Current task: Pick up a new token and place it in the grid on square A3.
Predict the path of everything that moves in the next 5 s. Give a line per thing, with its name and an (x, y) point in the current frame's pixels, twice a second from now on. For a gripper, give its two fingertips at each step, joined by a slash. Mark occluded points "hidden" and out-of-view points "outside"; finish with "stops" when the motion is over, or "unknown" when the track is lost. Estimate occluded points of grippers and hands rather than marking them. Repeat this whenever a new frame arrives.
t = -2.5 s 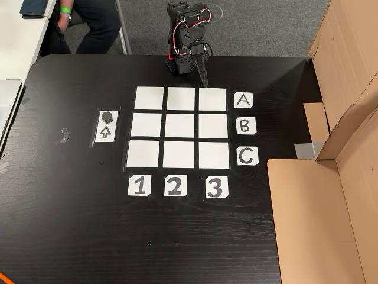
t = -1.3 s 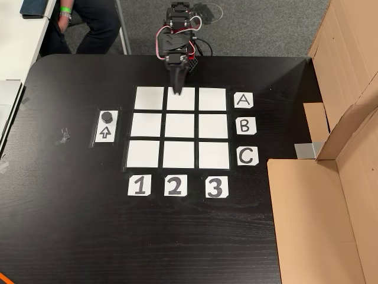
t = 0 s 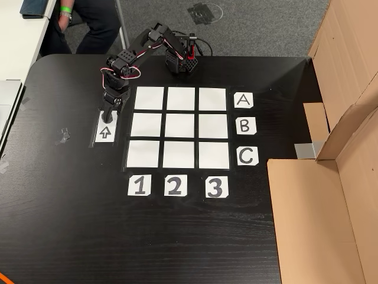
dark octagonal token: (107, 117) (107, 117) (107, 117) (107, 117) (107, 117) (107, 117) (107, 117) (108, 116) (108, 115) (108, 111) (130, 104)
gripper: (118, 116)/(109, 123) (118, 116)/(107, 124) (118, 112)/(107, 121) (116, 111)/(105, 120) (112, 112)/(102, 121) (111, 114)/(101, 122) (112, 114)/(102, 123) (112, 114)/(105, 121) (113, 114)/(107, 119) (112, 110)/(107, 115) (123, 104)/(118, 109)

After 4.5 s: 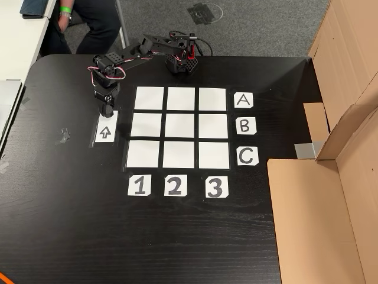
dark octagonal token: (108, 111) (130, 104) (161, 96) (185, 87) (196, 84) (202, 89) (205, 92) (207, 93) stops
gripper: (112, 110)/(107, 115) (123, 104)/(118, 109) (158, 98)/(157, 103) (185, 84)/(189, 89) (194, 80)/(200, 84) (199, 86)/(207, 88) (202, 91)/(209, 93) (204, 92)/(211, 93) stops

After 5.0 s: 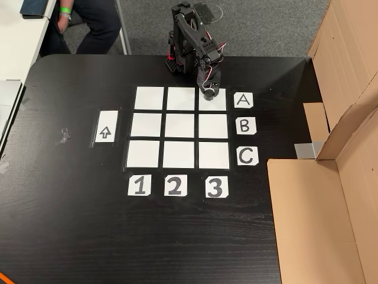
gripper: (205, 94)/(212, 95) (206, 93)/(217, 95) (206, 91)/(220, 94) (210, 87)/(225, 89) (227, 73)/(241, 71) (239, 47)/(250, 39) (237, 36)/(246, 27) (231, 31)/(237, 19) (230, 32)/(236, 21) (229, 29)/(236, 18) (227, 30)/(235, 20)

